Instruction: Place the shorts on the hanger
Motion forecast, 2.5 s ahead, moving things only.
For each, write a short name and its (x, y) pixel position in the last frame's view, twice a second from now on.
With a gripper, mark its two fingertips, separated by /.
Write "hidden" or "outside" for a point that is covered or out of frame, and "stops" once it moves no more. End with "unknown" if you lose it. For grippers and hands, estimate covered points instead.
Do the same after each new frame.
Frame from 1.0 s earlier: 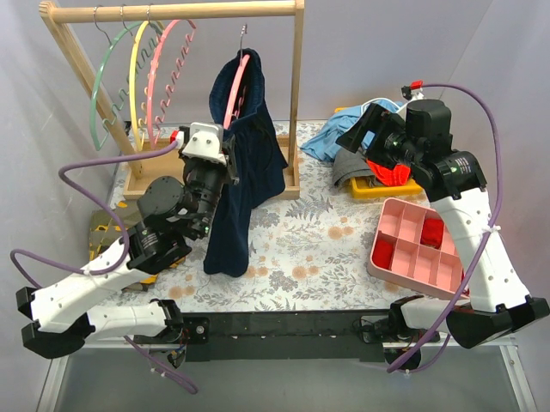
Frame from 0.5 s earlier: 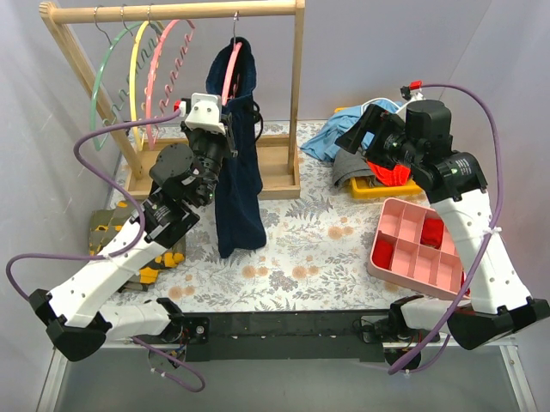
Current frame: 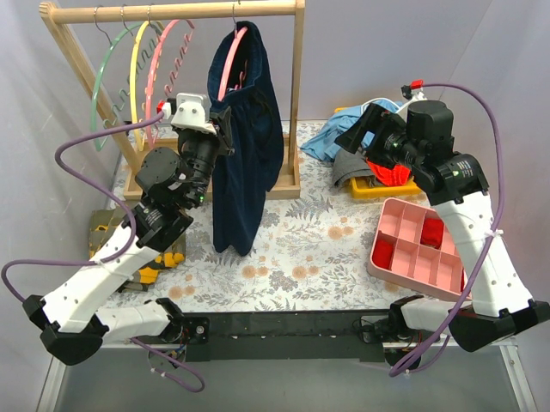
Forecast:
navy blue shorts: (243, 137) (253, 133) (257, 131) stops
pink hanger: (232, 66) (248, 59) (253, 63) stops
robot's left gripper: (222, 104)/(229, 105) (238, 94)/(245, 95) (238, 102)/(255, 103) (214, 129)/(250, 132) (267, 206)/(298, 217) (259, 237)/(289, 241)
robot's right gripper: (337, 139)/(361, 149) (336, 141)/(361, 151) (336, 151)/(361, 160) (336, 168)/(363, 175) (337, 194)/(363, 199) (337, 214)/(362, 219)

